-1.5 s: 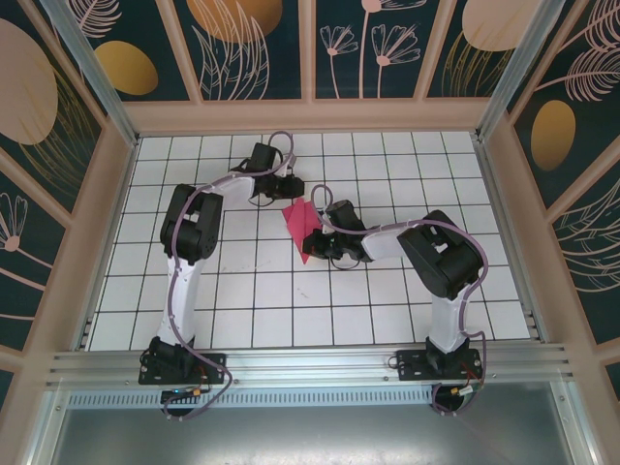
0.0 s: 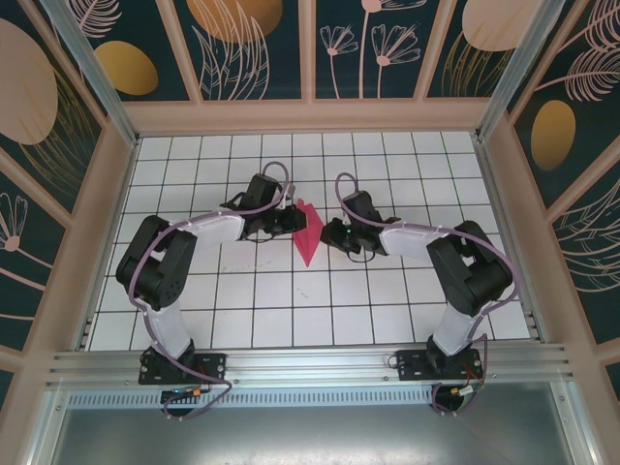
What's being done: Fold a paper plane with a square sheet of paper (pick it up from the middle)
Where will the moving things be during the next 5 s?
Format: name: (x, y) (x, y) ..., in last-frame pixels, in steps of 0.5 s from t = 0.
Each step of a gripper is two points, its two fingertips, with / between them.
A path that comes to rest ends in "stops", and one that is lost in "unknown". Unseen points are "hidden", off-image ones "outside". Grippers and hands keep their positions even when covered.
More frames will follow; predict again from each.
red paper plane: (306, 229) (306, 229) (305, 228) (304, 227) (302, 228) (305, 225) (308, 222) (314, 224) (320, 247) (304, 263) (297, 262)
robot's left gripper: (303, 224)/(306, 223) (296, 235)/(299, 235) (294, 238)/(298, 237) (295, 238)/(299, 237) (293, 241)/(296, 241) (294, 241)/(296, 240) (293, 238)/(297, 237) (271, 214)/(283, 209) (240, 224)/(252, 213) (238, 226)/(250, 215) (244, 231)/(255, 221)
robot's right gripper: (323, 238)/(329, 241) (318, 239)/(326, 242) (315, 234)/(323, 238) (310, 227)/(317, 231) (304, 232)/(310, 236) (299, 243)/(304, 245) (301, 248)/(302, 248) (321, 233)/(322, 233) (326, 262)/(329, 260) (305, 277)/(313, 273) (296, 279)/(308, 273)

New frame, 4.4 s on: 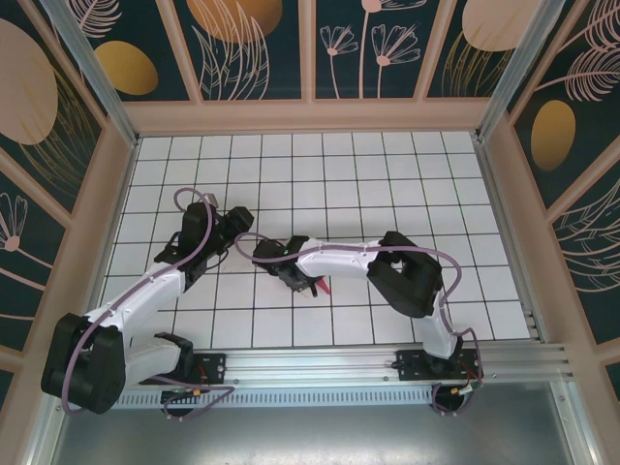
red paper plane: (306, 264) (298, 262) (294, 264) (291, 266) stops
robot's left gripper: (236, 226)/(248, 215) (243, 230)/(255, 220) (245, 232)/(256, 222) (248, 242)/(260, 232) (264, 256)/(272, 248) (277, 259)/(284, 252) (280, 259)/(286, 252) (279, 260)/(284, 253) (279, 260)/(285, 253) (280, 252)/(288, 244) (285, 254)/(292, 247)
robot's right gripper: (308, 276)/(315, 271) (299, 277)/(309, 273) (295, 278)/(306, 273) (292, 283)/(296, 282) (289, 284)/(292, 283) (289, 283)/(292, 282) (287, 283)/(293, 281) (289, 283)/(297, 281) (296, 281)/(297, 281) stops

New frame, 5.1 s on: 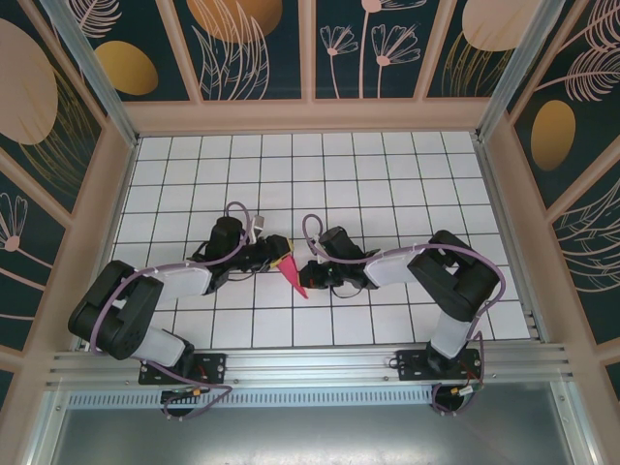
robot's left gripper: (286, 255)/(293, 248) (291, 262)/(298, 255) (285, 264)/(293, 258) (285, 264)/(293, 259) (285, 264)/(293, 259) (284, 264)/(292, 259) (282, 258)/(291, 253) (290, 262)/(295, 258) (290, 273)/(295, 268) (278, 261)/(282, 257) (272, 252)/(277, 248)

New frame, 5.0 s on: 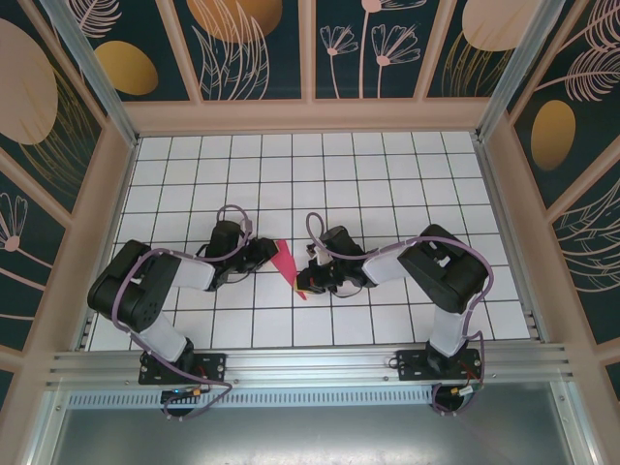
robot's left gripper: (272, 253)/(277, 248) (261, 243)/(267, 238) (251, 228)/(258, 223) (276, 247)/(281, 243) (287, 259)/(291, 255) stops

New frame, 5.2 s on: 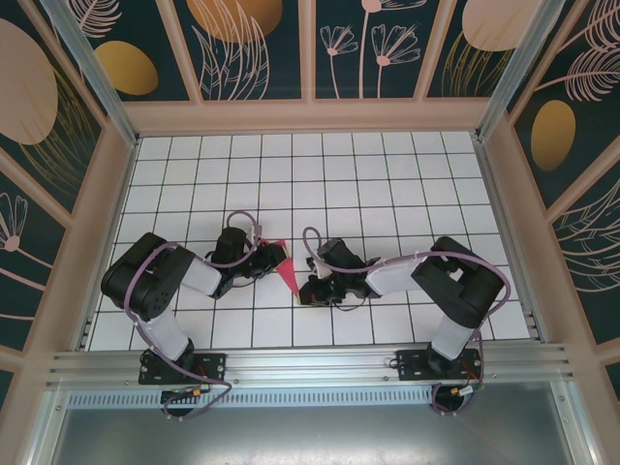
red paper plane: (281, 263) (279, 263) (278, 264) (276, 264) (275, 264) (268, 269) (278, 263) (299, 251) (311, 247) stops
robot's left gripper: (284, 258)/(287, 255) (280, 258)/(284, 254) (260, 234)/(271, 227) (247, 255)/(260, 246) (244, 254)/(257, 244) (243, 263)/(256, 252) (234, 258)/(246, 246) (229, 258)/(241, 246) (232, 262)/(245, 250) (235, 264)/(248, 252) (237, 260)/(250, 249)
robot's right gripper: (300, 302)/(300, 302) (304, 286)/(307, 286) (334, 232)/(354, 236) (283, 250)/(291, 249) (274, 262)/(285, 261) (266, 272)/(275, 270) (269, 269)/(270, 269) (309, 240)/(310, 240) (313, 243)/(317, 243) (317, 249)/(325, 248) (313, 235)/(327, 234)

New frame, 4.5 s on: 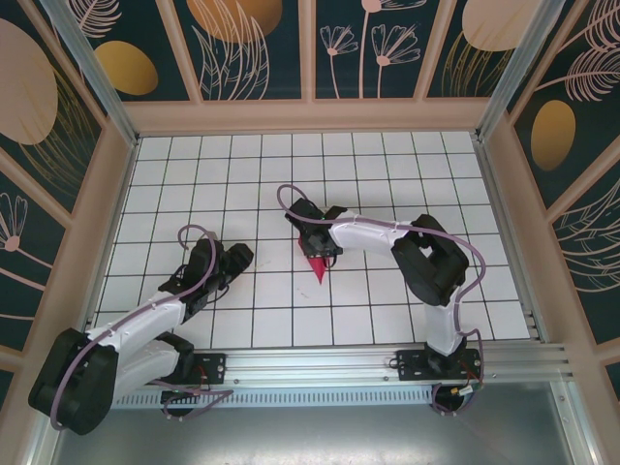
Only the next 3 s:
robot's left gripper: (235, 264)/(248, 252) (237, 260)/(250, 249) (206, 236)/(236, 222) (159, 241)/(193, 230) (163, 219)/(198, 211) (157, 217)/(191, 208) (160, 216)/(194, 208)
robot's right gripper: (317, 249)/(325, 248) (313, 235)/(327, 234) (403, 200)/(436, 214) (420, 223)/(454, 232) (415, 211)/(449, 214) stops

